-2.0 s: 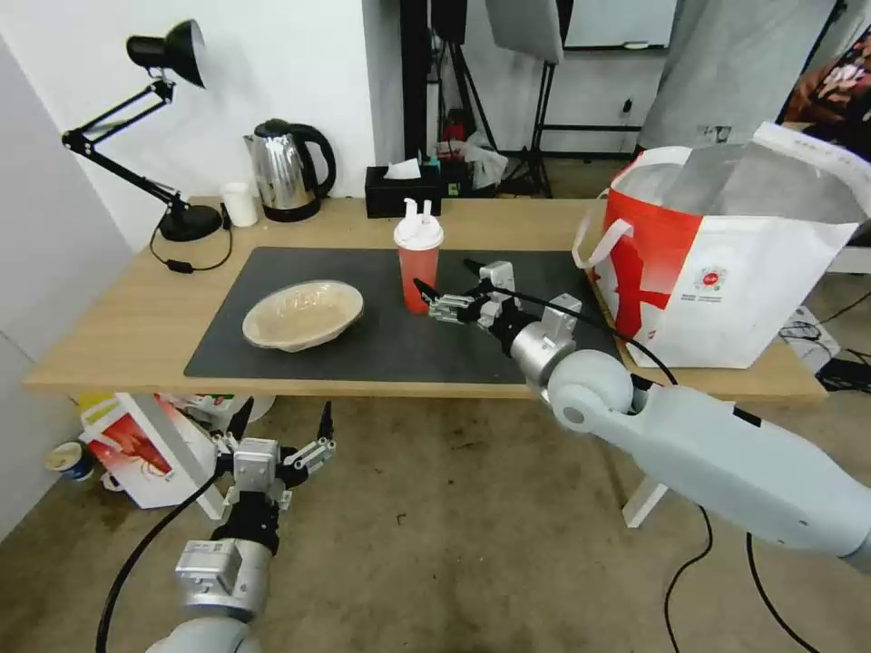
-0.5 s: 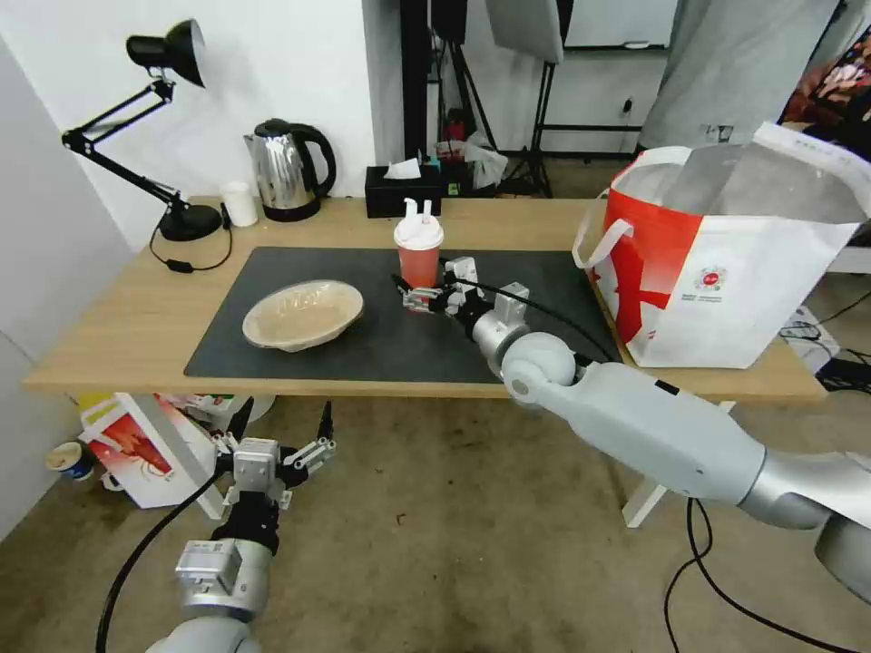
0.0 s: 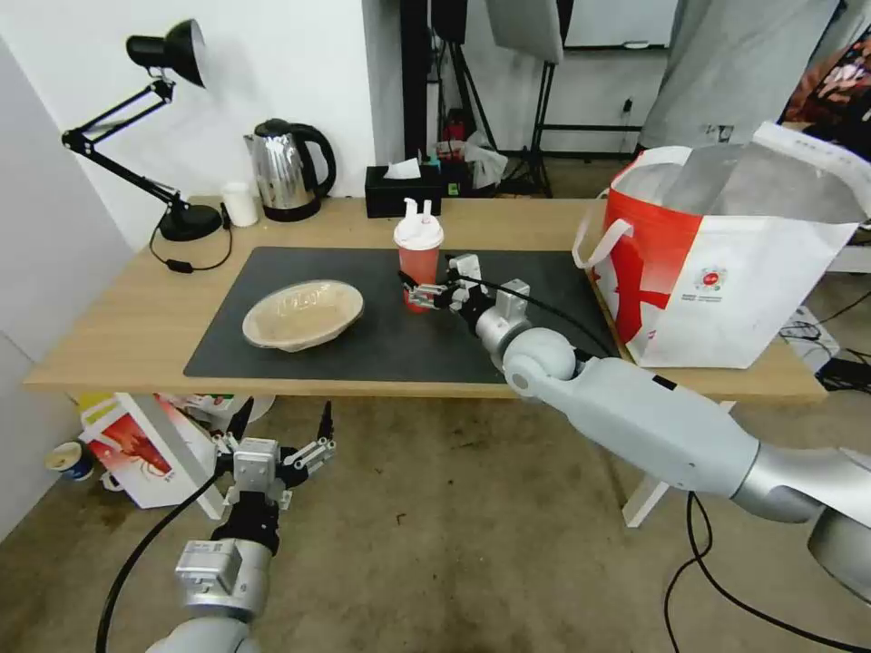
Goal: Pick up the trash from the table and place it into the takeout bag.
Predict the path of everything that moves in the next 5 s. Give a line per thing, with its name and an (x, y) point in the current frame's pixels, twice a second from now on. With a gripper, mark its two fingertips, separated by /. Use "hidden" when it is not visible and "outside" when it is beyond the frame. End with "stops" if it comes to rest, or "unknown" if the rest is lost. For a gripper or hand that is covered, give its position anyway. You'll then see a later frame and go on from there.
red drink cup with white lid and straw: (419, 260) (419, 260) (419, 260) (423, 259) (429, 259) (434, 258) (433, 245) (441, 205) (491, 162) (541, 118) (615, 63)
right gripper: (399, 271)/(442, 254) (393, 268)/(434, 253) (394, 267)/(433, 252) (402, 265)/(436, 252) (411, 263)/(441, 253) (421, 261)/(445, 253) (421, 248)/(448, 239) (429, 215)/(459, 205) (476, 177)/(513, 165) (524, 138)/(568, 125) (589, 77)/(640, 66)

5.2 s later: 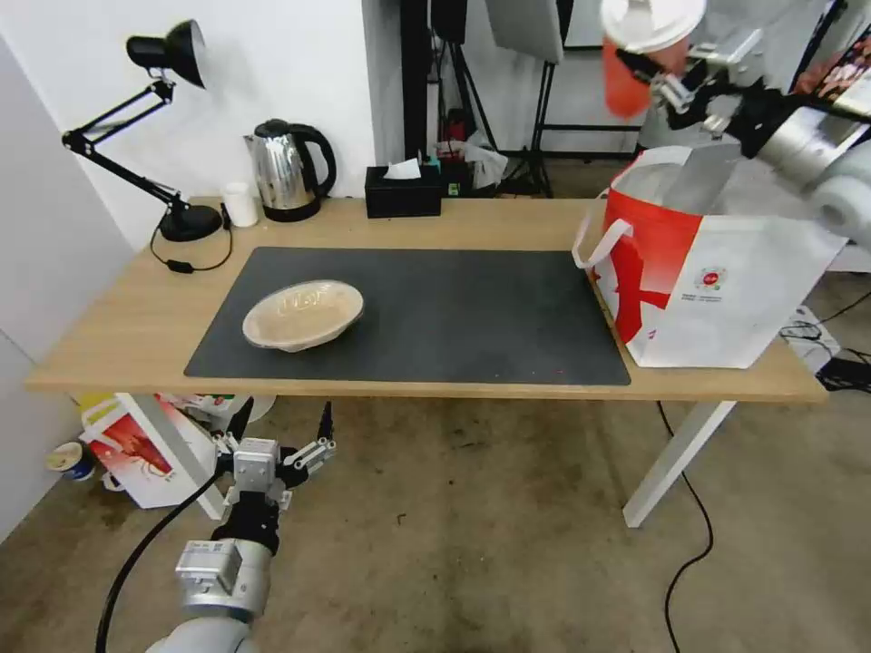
red drink cup with white lid and straw: (646, 41) (714, 30) (719, 66) (718, 100) (727, 109) (727, 111) (716, 137) (708, 166) hidden hidden hidden
right gripper: (616, 50)/(671, 41) (685, 35)/(740, 24) (692, 74)/(743, 63) (694, 112)/(740, 102) (705, 123)/(749, 112) (705, 125)/(753, 110) (694, 137)/(756, 108) (687, 143)/(761, 100) (671, 118)/(751, 78) (607, 108)/(693, 73) (535, 168)/(620, 135)

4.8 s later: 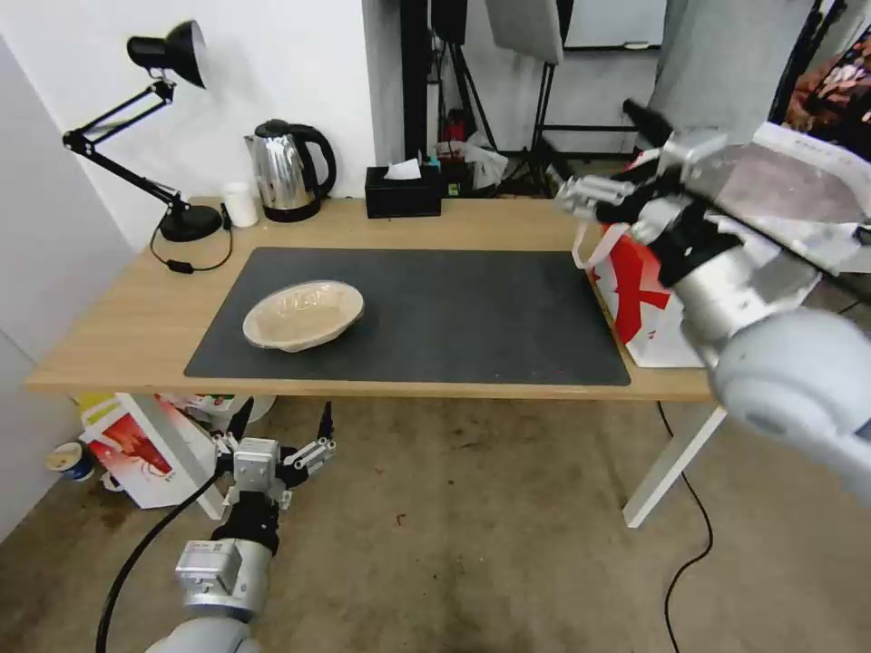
left gripper: (252, 397)/(328, 401) (252, 397)/(328, 401) (252, 397)/(328, 401) (252, 397)/(328, 401) (252, 397)/(328, 401) (252, 397)/(328, 401) (252, 397)/(328, 401) (252, 397)/(328, 401) (252, 397)/(328, 401) (235, 381)/(312, 385) (185, 350)/(271, 356)
right gripper: (539, 136)/(626, 102) (529, 215)/(611, 184) (573, 264)/(666, 245) (616, 313)/(721, 306) (603, 353)/(705, 349) (576, 391)/(671, 387) (570, 401)/(664, 397) (573, 404)/(668, 401) stops

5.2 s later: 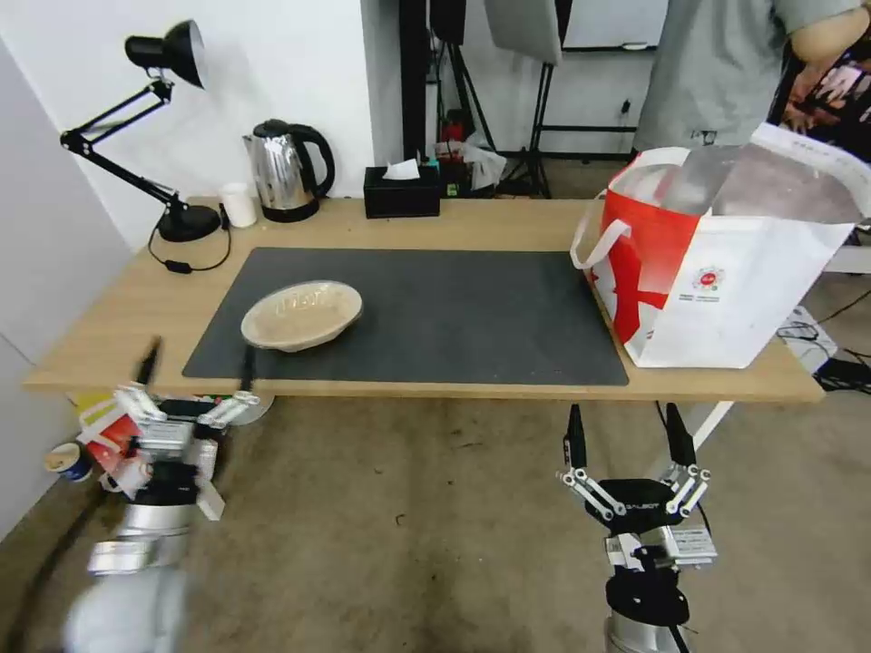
left gripper: (159, 337)/(250, 344) (99, 302)/(210, 326) (89, 277)/(202, 317) (144, 272)/(235, 322) (150, 260)/(235, 317) (155, 242)/(226, 310) (168, 238)/(221, 311) (182, 241)/(219, 313) (196, 246)/(219, 318) (209, 260)/(227, 330) (222, 273)/(234, 342)

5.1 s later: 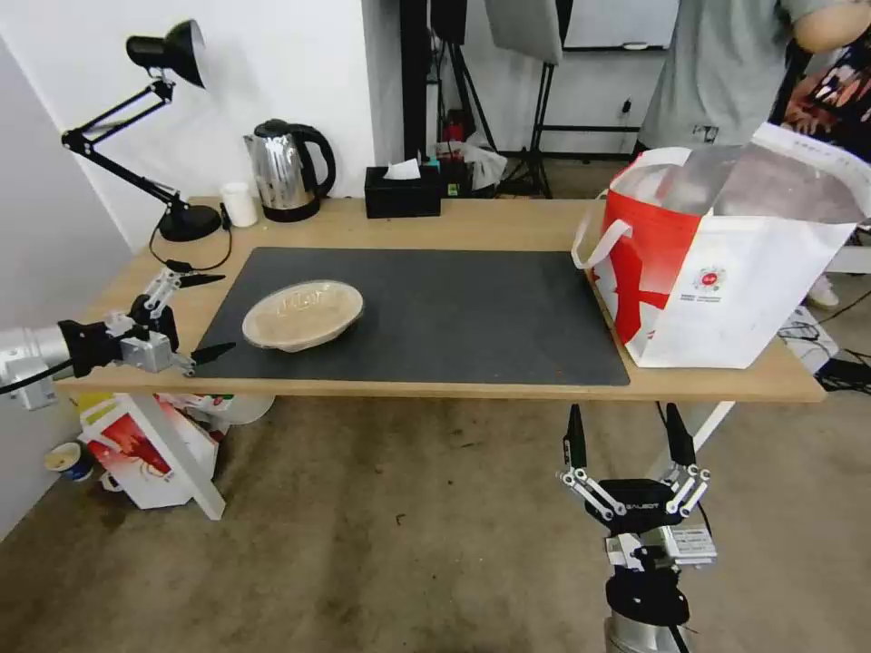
beige oval paper bowl: (303, 316) (303, 316) (303, 316) (303, 316) (303, 316) (303, 316) (303, 316) (303, 316) (304, 307) (300, 289) (316, 240)
left gripper: (225, 276)/(235, 344) (240, 287)/(245, 354) (249, 292)/(252, 356) (245, 291)/(248, 354) (257, 298)/(259, 359) (269, 298)/(268, 358) (274, 304)/(271, 354) (278, 310)/(275, 350) (280, 324)/(277, 337) (280, 320)/(278, 326) (293, 276)/(292, 282)

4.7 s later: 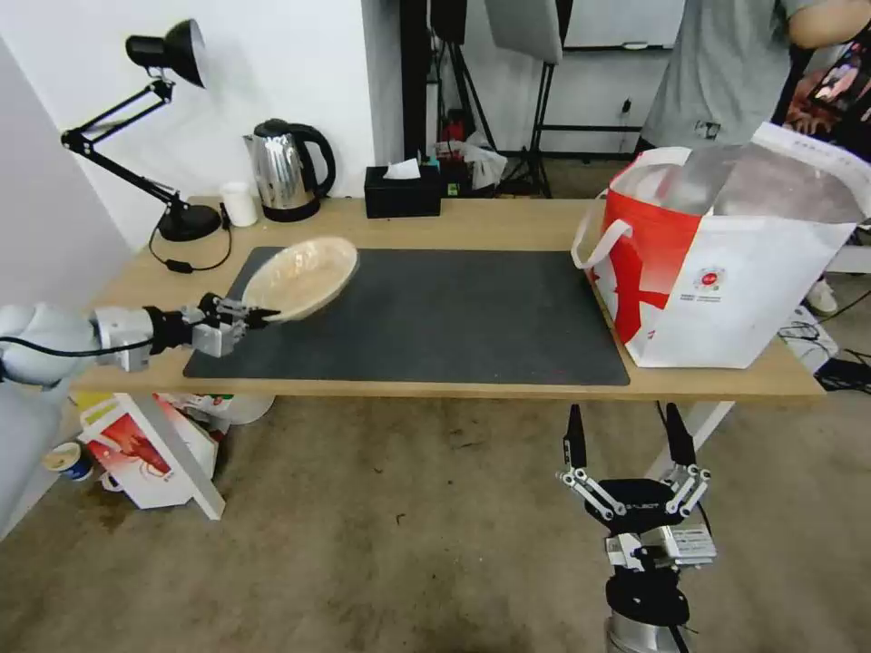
beige oval paper bowl: (301, 279) (327, 214) (399, 159) (474, 153) (546, 144) (616, 132) (671, 127) (704, 137) (728, 139) hidden hidden
left gripper: (280, 312)/(279, 317) (302, 252)/(301, 258) (366, 197)/(365, 204) (435, 186)/(435, 194) (501, 173)/(501, 182) (561, 158)/(562, 167) (610, 151)/(611, 161) (642, 157)/(642, 167) (665, 161)/(665, 171) (670, 157)/(667, 174) (666, 148)/(657, 178)

